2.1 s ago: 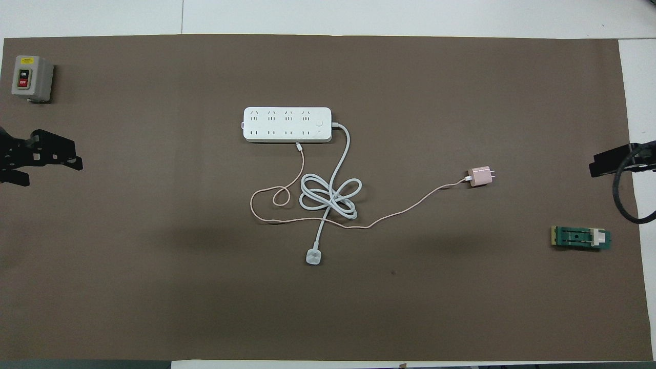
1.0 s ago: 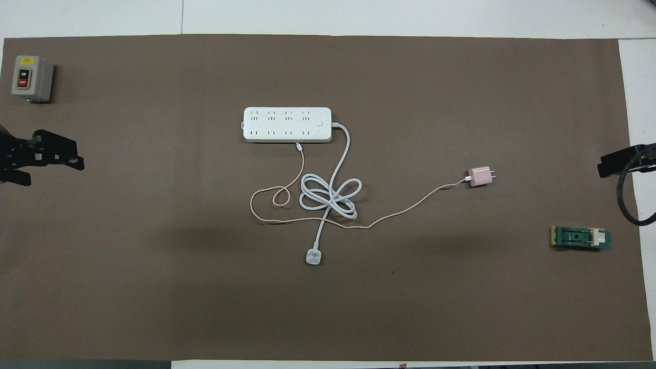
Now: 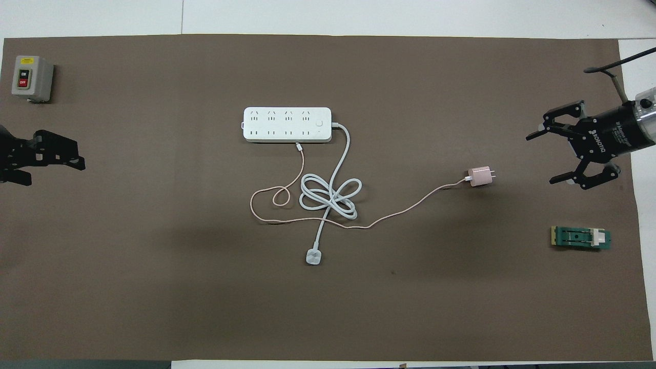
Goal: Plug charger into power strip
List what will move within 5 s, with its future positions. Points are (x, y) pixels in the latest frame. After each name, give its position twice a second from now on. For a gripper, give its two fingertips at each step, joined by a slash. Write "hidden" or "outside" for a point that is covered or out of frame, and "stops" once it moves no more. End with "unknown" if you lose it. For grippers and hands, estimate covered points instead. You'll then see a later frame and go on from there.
pink charger with cable: (480, 176) (480, 176) (480, 176) (480, 176) (480, 178) (478, 173) (455, 152) (412, 123) (326, 118) (281, 128) (269, 134)
robot's left gripper: (79, 164)/(28, 179) (81, 154)/(31, 168) (103, 156)/(52, 168) (109, 156)/(59, 171) (137, 162)/(88, 174) (142, 162)/(93, 173) (143, 158)/(94, 169) (162, 160)/(113, 169) (167, 160)/(119, 171) (176, 140)/(143, 160) (170, 130)/(149, 145)
robot's right gripper: (549, 178)/(528, 138) (528, 184)/(514, 147) (507, 194)/(493, 159) (493, 192)/(481, 158) (483, 191)/(473, 164) (479, 182)/(473, 165) (458, 154)/(451, 135) (414, 135)/(408, 113) (320, 132)/(318, 108) (280, 141)/(279, 117) (269, 148)/(268, 124)

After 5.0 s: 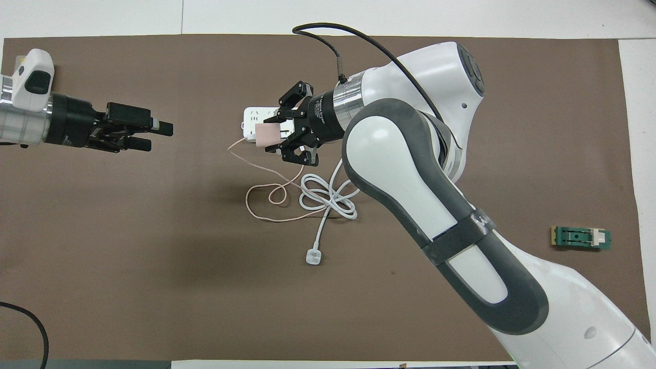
robot's left gripper: (170, 130)/(149, 145) (185, 135)/(178, 148) (211, 123)/(214, 138) (228, 131)/(232, 137) (250, 140)/(252, 144) (257, 142)/(258, 147) (259, 138)/(261, 147) (266, 134)/(266, 144) (268, 133)/(268, 143) (272, 135)/(272, 142) (273, 134)/(273, 138)

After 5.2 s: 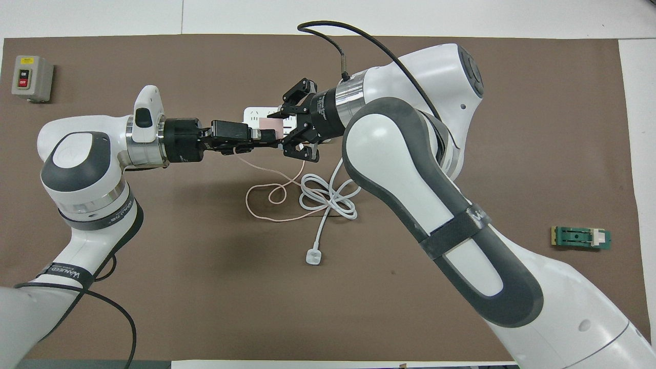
pink charger with cable: (271, 129) (271, 131) (261, 138) (233, 145) (210, 143) (202, 137) (203, 128) (210, 121) (218, 117) (224, 112) (231, 113)
robot's left gripper: (273, 134)/(273, 138) (273, 135)/(273, 139) (264, 145)/(262, 150) (237, 150)/(232, 154) (209, 149)/(201, 151) (203, 146)/(194, 144) (206, 142)/(199, 135) (202, 129)/(197, 119) (218, 128)/(213, 116) (220, 120)/(216, 108) (224, 117)/(222, 105)
robot's right gripper: (271, 143)/(271, 120) (274, 149)/(275, 110) (300, 137)/(302, 91) (350, 116)/(352, 69) (401, 102)/(397, 51) (457, 110)/(431, 71) (529, 112)/(485, 98) (578, 116)/(526, 119) (624, 147)/(565, 154) (625, 169)/(568, 175) (637, 167)/(579, 170)

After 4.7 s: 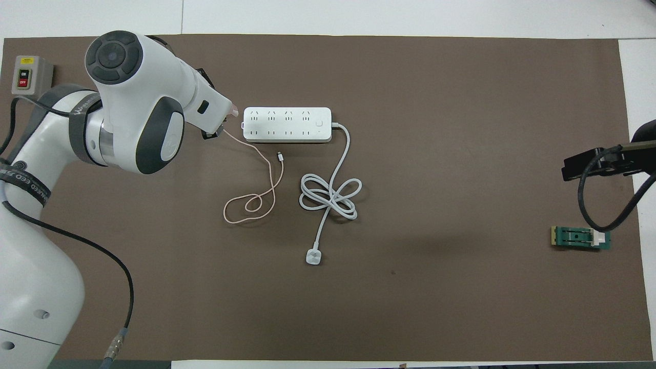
pink charger with cable: (227, 112) (234, 115) (243, 125) (244, 126) (246, 127) (250, 128) stops
robot's left gripper: (221, 118)/(218, 106) (229, 120)/(227, 109) (237, 132)/(236, 120) (237, 134)/(236, 122) (239, 133)/(237, 122) (245, 136)/(243, 124) stops
robot's right gripper: (624, 168)/(567, 173) (641, 167)/(583, 170) (644, 169)/(586, 172) stops

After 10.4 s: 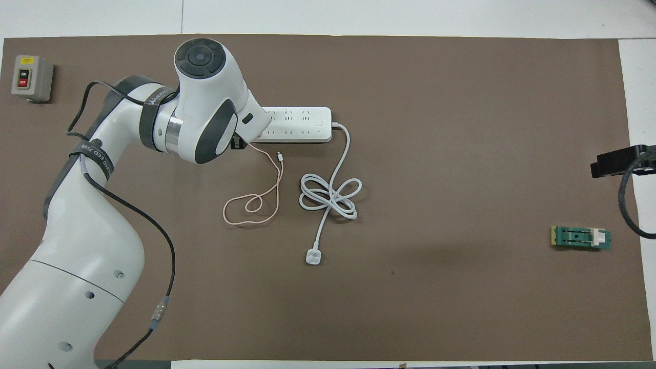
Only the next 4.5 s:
robot's left gripper: (245, 136)/(245, 125) (244, 143)/(244, 117) (253, 137)/(252, 102) (239, 122)/(235, 84) (214, 132)/(208, 90) (159, 142)/(148, 98) (92, 162)/(66, 117) (63, 168)/(14, 145) (44, 165)/outside (33, 168)/outside

